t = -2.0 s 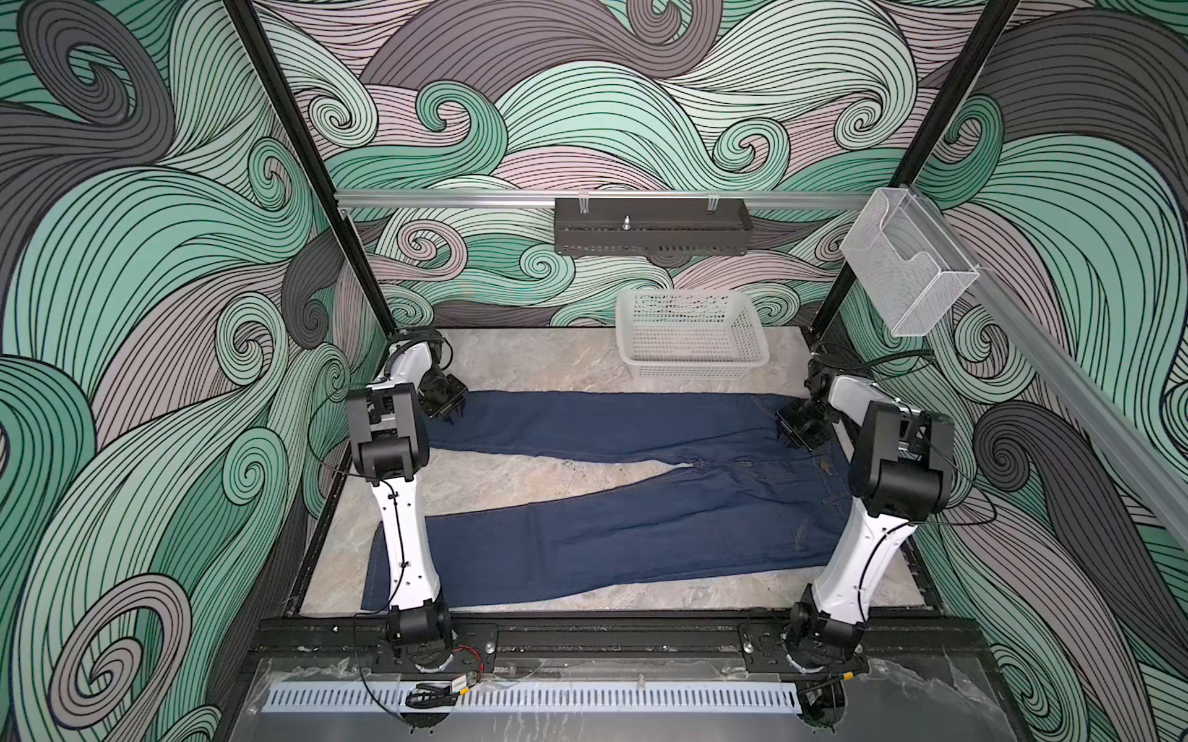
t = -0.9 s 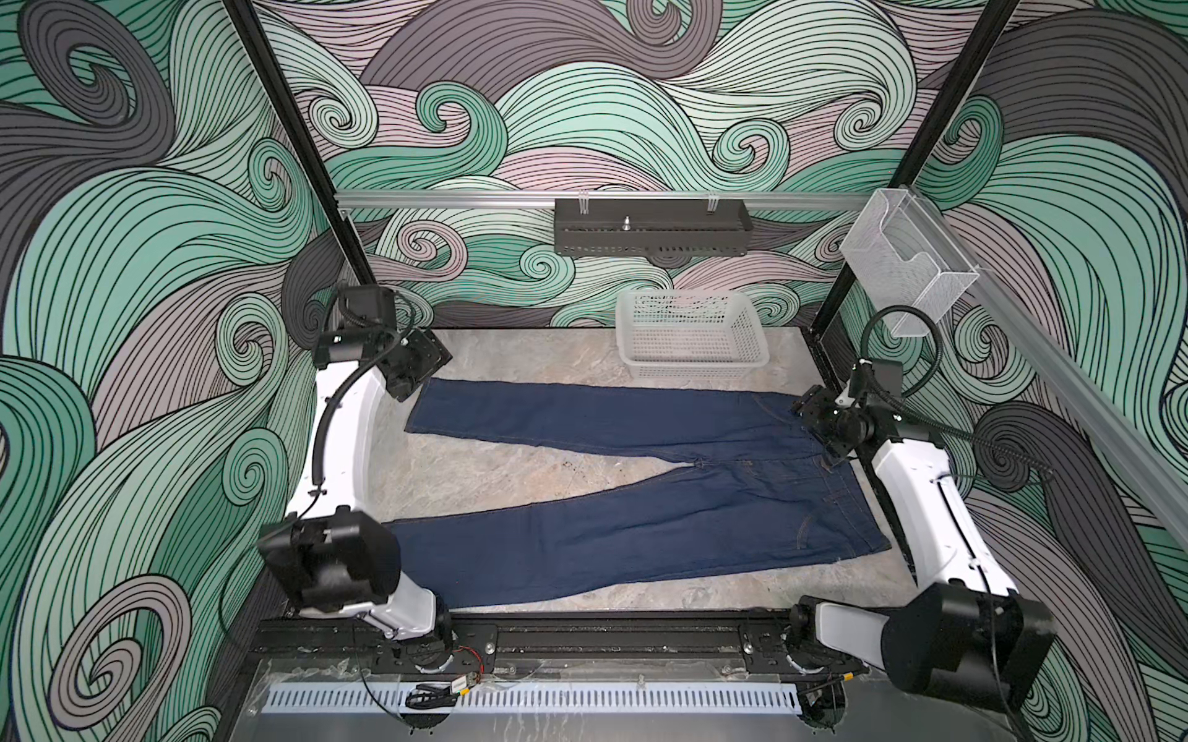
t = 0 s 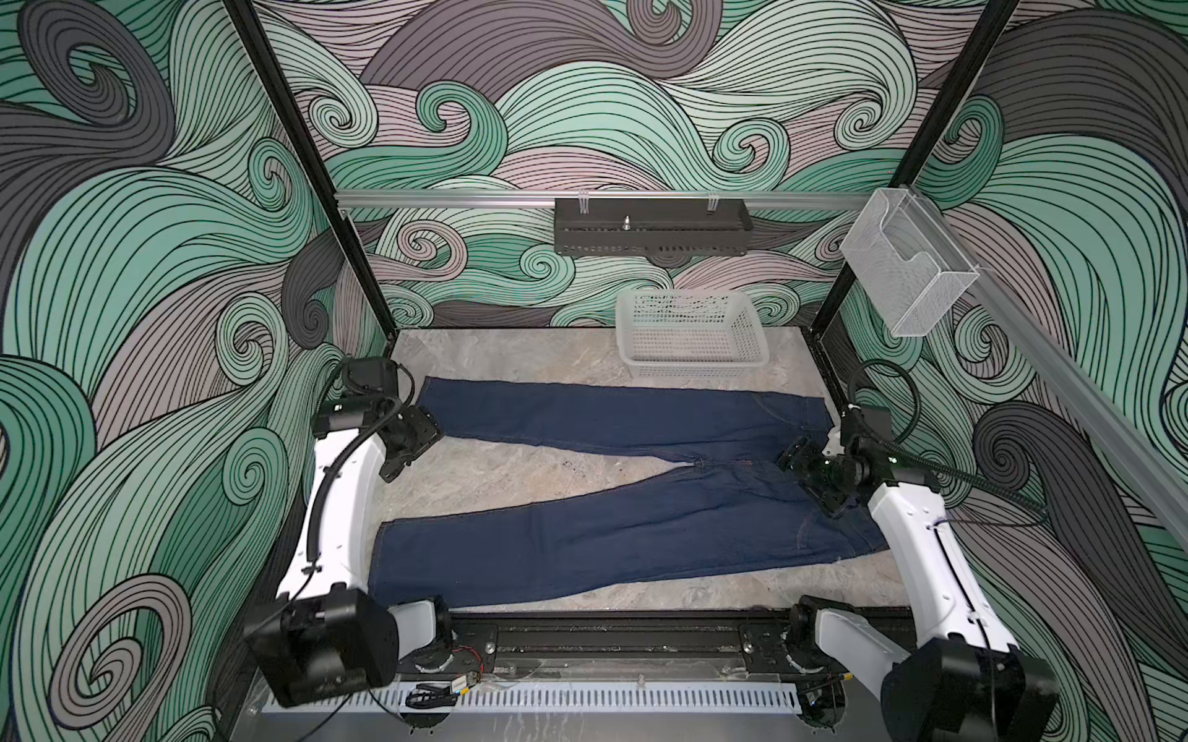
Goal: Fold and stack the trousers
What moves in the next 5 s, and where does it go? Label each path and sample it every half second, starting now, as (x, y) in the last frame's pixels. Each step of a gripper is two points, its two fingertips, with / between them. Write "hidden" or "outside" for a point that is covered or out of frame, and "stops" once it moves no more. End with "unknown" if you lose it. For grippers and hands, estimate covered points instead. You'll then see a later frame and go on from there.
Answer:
robot's left gripper: (403, 463)/(435, 435) (408, 366)/(433, 349) (418, 376)/(440, 359) (425, 385)/(445, 369) (418, 399)/(438, 387) (427, 400)/(428, 399) (427, 388)/(428, 388) (429, 380)/(429, 380) (428, 382)/(429, 382) (416, 378)/(416, 378) (416, 377)/(416, 377)
robot's right gripper: (775, 460)/(802, 487) (780, 433)/(804, 462) (779, 413)/(800, 440) (775, 411)/(795, 438) (772, 412)/(792, 439) (773, 410)/(791, 437) (793, 374)/(808, 402) (805, 381)/(821, 405) (805, 389)/(822, 410) (805, 397)/(819, 411) (810, 403)/(810, 404)

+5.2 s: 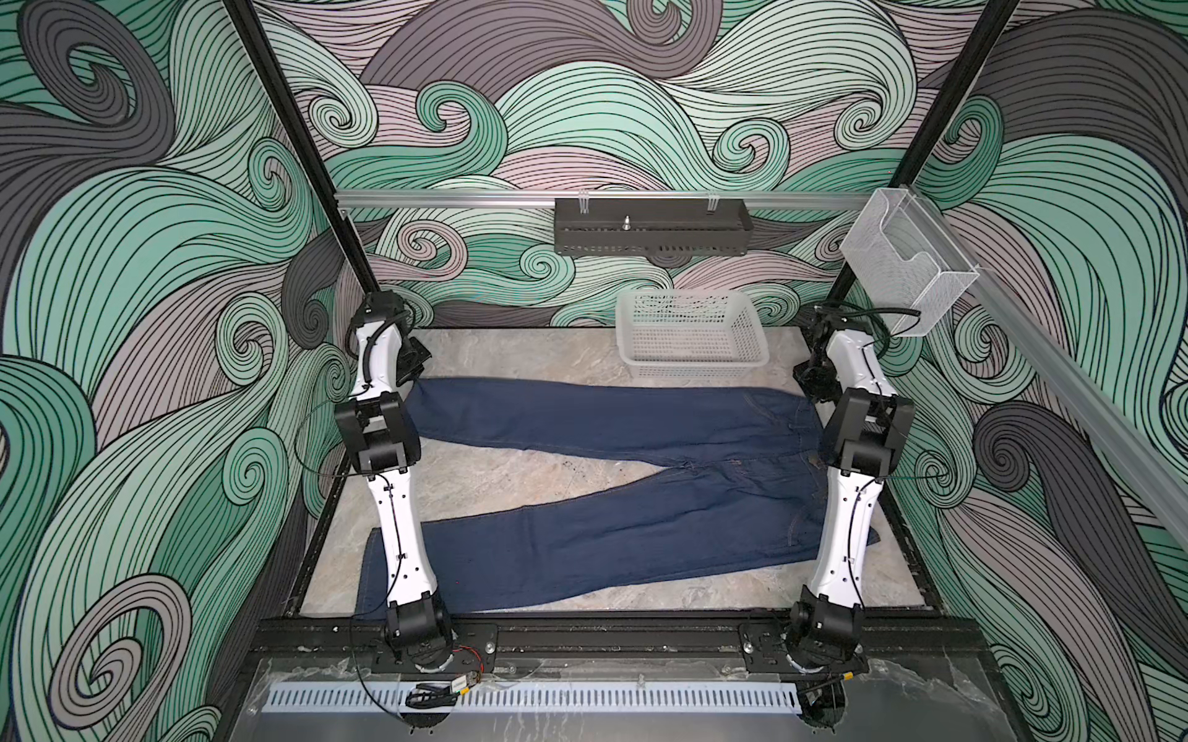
dark blue jeans: (633, 492) (630, 491) (628, 476) (628, 460) (629, 465) (628, 477) (622, 493) (621, 503) stops
robot's left gripper: (414, 377)/(414, 377) (403, 386)/(403, 385) (398, 354)/(399, 354) (401, 314)/(402, 313) (407, 353)/(407, 353) (379, 379)/(379, 379) (373, 443)/(373, 442) (367, 437)/(368, 436) (383, 506)/(383, 506) (367, 501)/(367, 500) (377, 528)/(377, 528)
robot's right gripper: (814, 400)/(815, 401) (832, 412)/(833, 413) (829, 387)/(830, 388) (830, 359)/(831, 361) (835, 367)/(836, 368) (847, 394)/(848, 395) (862, 438)/(862, 440) (877, 432)/(878, 433) (875, 467)/(876, 469) (885, 461)/(886, 463) (880, 496)/(881, 498)

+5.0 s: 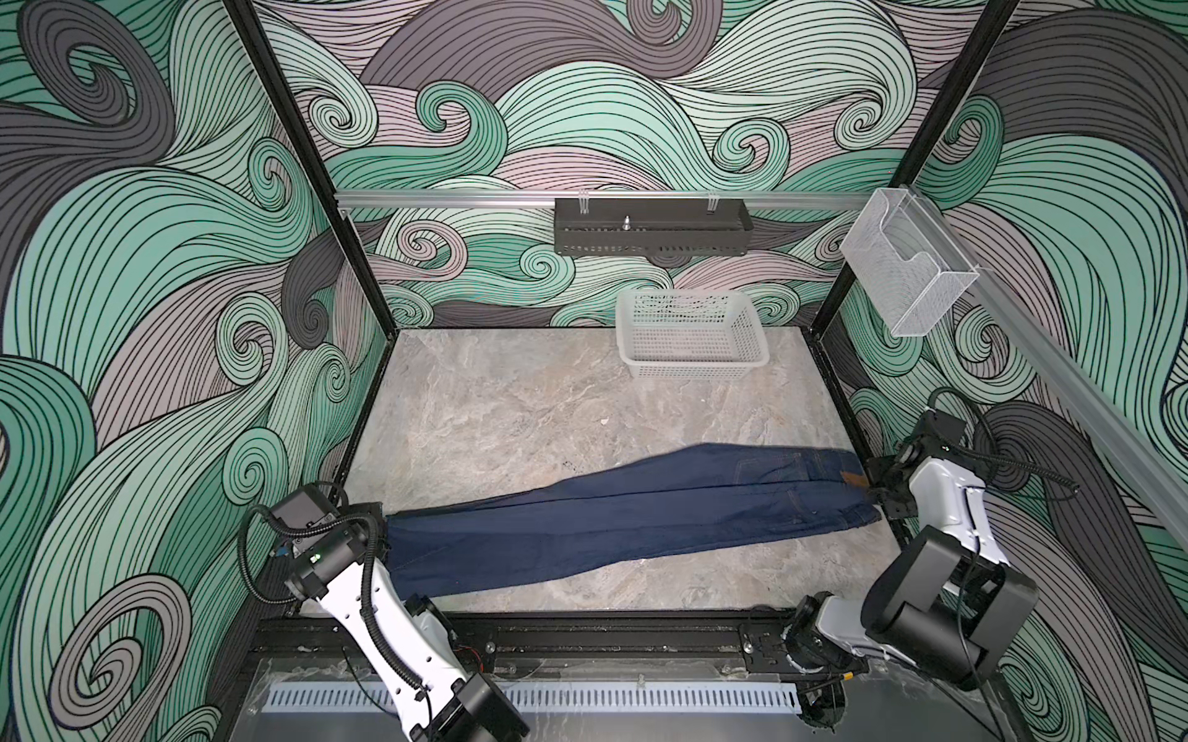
robot's left gripper: (376, 526)/(376, 525) (379, 546)/(379, 546) (354, 483)/(354, 483) (356, 490)/(356, 489) (361, 513)/(361, 513) (375, 552)/(375, 552) (384, 577)/(368, 551) (379, 555)/(358, 525) (392, 557)/(372, 524) (418, 552)/(413, 515) (420, 533)/(422, 504)
robot's right gripper: (882, 494)/(883, 495) (879, 504)/(880, 506) (861, 423)/(862, 425) (848, 450)/(848, 451) (866, 457)/(866, 458) (879, 490)/(879, 492) (879, 492)/(891, 519) (864, 462)/(879, 494) (771, 461)/(789, 482) (688, 481)/(708, 493) (678, 489)/(694, 502)

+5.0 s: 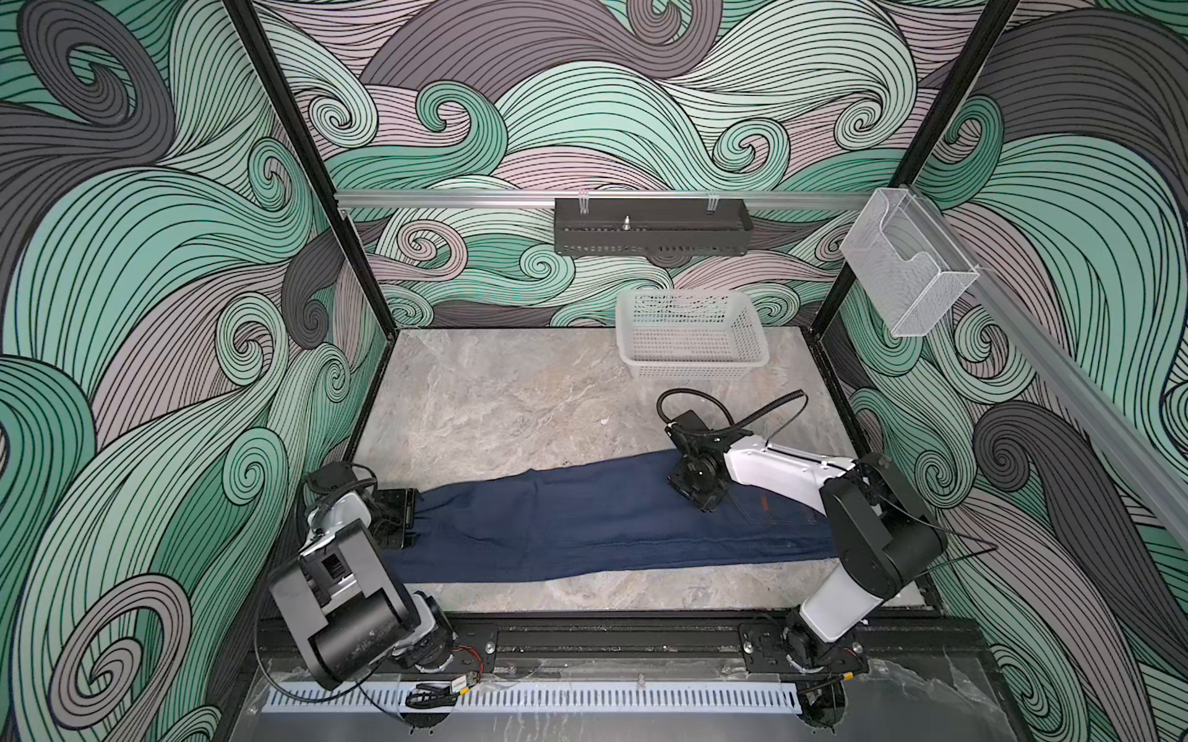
dark blue jeans: (633, 516) (611, 468) (603, 449) stops
robot's left gripper: (420, 533)/(422, 503) (409, 479)/(413, 455) (398, 440)/(406, 416) (393, 439)/(403, 421) (370, 498)/(382, 465) (374, 500)/(379, 474) (378, 477)/(378, 476) (369, 453)/(369, 453) stops
robot's right gripper: (678, 489)/(694, 502) (655, 443)/(666, 456) (654, 419)/(672, 438) (717, 423)/(737, 442) (728, 452)/(749, 471) (727, 454)/(746, 472) (732, 452)/(751, 471) (759, 455)/(775, 478) (779, 467)/(790, 486) (783, 458)/(792, 476) (785, 463)/(785, 464)

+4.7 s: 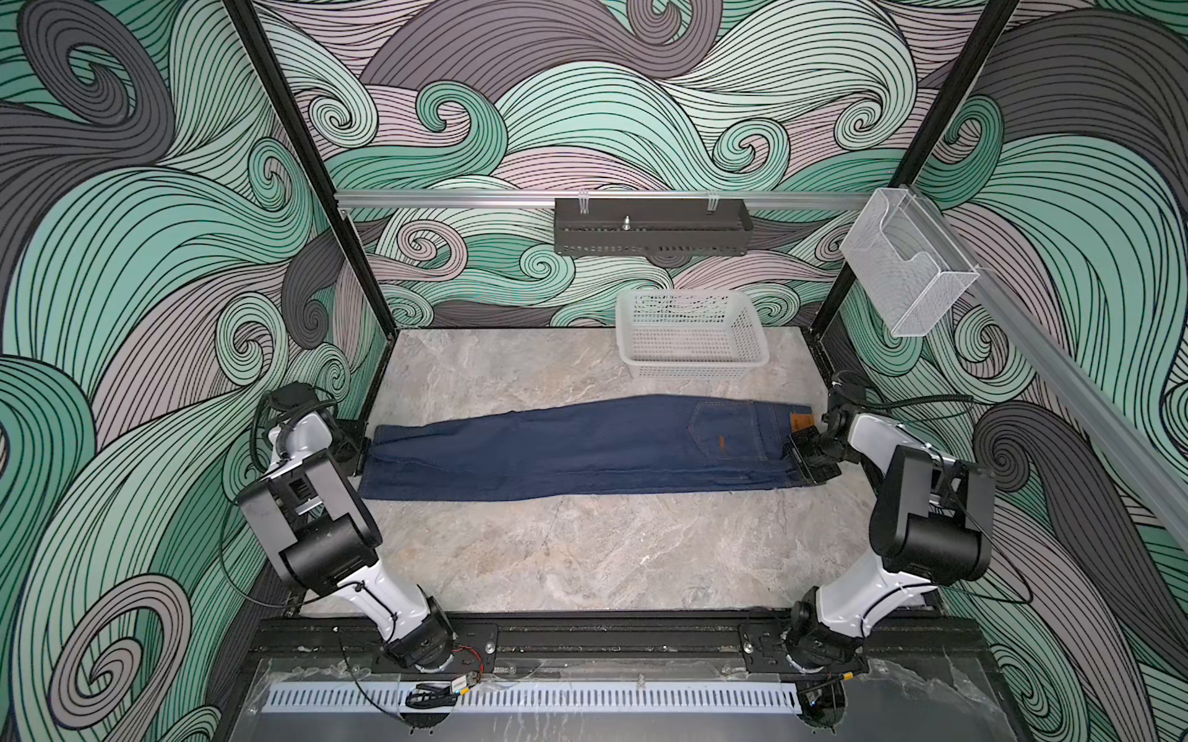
dark blue jeans: (603, 449) (600, 446) (598, 445) (598, 452) (599, 459) (601, 466) (603, 469) (603, 469) (603, 469) (609, 469) (637, 475)
robot's left gripper: (369, 453)/(369, 453) (364, 427)/(364, 427) (364, 414)/(364, 414) (360, 442)/(360, 441) (358, 467)/(358, 466) (352, 460)/(352, 460) (357, 488)/(357, 488) (351, 510)/(353, 489) (344, 494)/(352, 460) (362, 470)/(378, 439) (386, 469)/(406, 444)
robot's right gripper: (783, 459)/(790, 472) (789, 439)/(789, 440) (790, 434)/(790, 435) (795, 447)/(796, 448) (800, 472)/(801, 474) (805, 465)/(805, 466) (801, 486)/(802, 487) (799, 482)/(809, 505) (742, 449)/(763, 470) (706, 462)/(723, 477) (753, 467)/(771, 488)

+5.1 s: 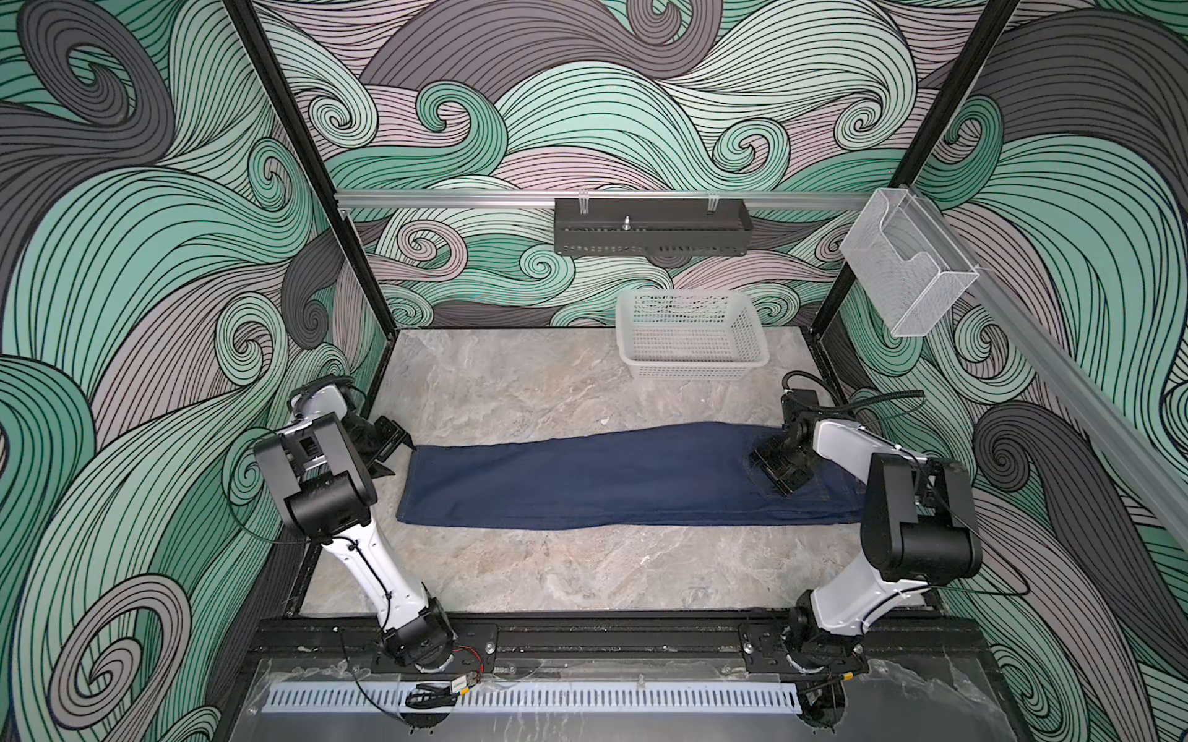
dark blue jeans: (644, 477) (644, 477) (644, 477) (644, 477) (622, 475) (619, 473) (622, 471) (626, 469) (636, 471) stops
robot's left gripper: (396, 472)/(416, 449) (400, 475)/(426, 459) (406, 482)/(429, 471) (427, 475)/(428, 475) (395, 444)/(396, 444) (364, 428)/(364, 428) (435, 428)/(435, 428) (512, 423)/(513, 423) (575, 432)/(575, 431) (599, 443)/(599, 443) (611, 439)/(627, 430)
robot's right gripper: (755, 467)/(772, 489) (753, 468)/(771, 490) (751, 472)/(769, 493) (750, 472)/(767, 493) (720, 480)/(739, 498) (670, 477)/(692, 493) (691, 458)/(714, 476) (723, 465)/(746, 486) (732, 469)/(754, 491) stops

